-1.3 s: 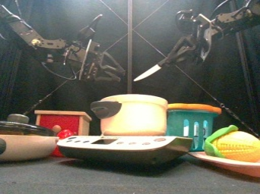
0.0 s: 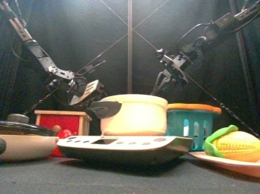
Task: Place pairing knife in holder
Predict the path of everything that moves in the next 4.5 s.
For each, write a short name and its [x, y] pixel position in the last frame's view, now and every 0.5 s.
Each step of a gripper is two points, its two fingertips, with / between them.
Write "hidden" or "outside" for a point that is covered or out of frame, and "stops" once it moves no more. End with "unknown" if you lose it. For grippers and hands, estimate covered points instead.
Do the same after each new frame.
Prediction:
left gripper: [115, 110]/[106, 115] [115, 110]/[106, 115] [115, 110]/[106, 115] [115, 110]/[106, 115] [115, 110]/[106, 115] [115, 110]/[106, 115] [115, 110]/[106, 115] [115, 110]/[106, 115] [113, 105]/[104, 111] [111, 100]/[102, 107]
right gripper: [148, 100]/[151, 101] [149, 101]/[152, 102] [150, 102]/[152, 104] [150, 103]/[153, 104] [148, 103]/[151, 105] [144, 105]/[147, 106] [139, 105]/[143, 107] [132, 102]/[140, 106] [130, 97]/[140, 102] [130, 93]/[141, 99]

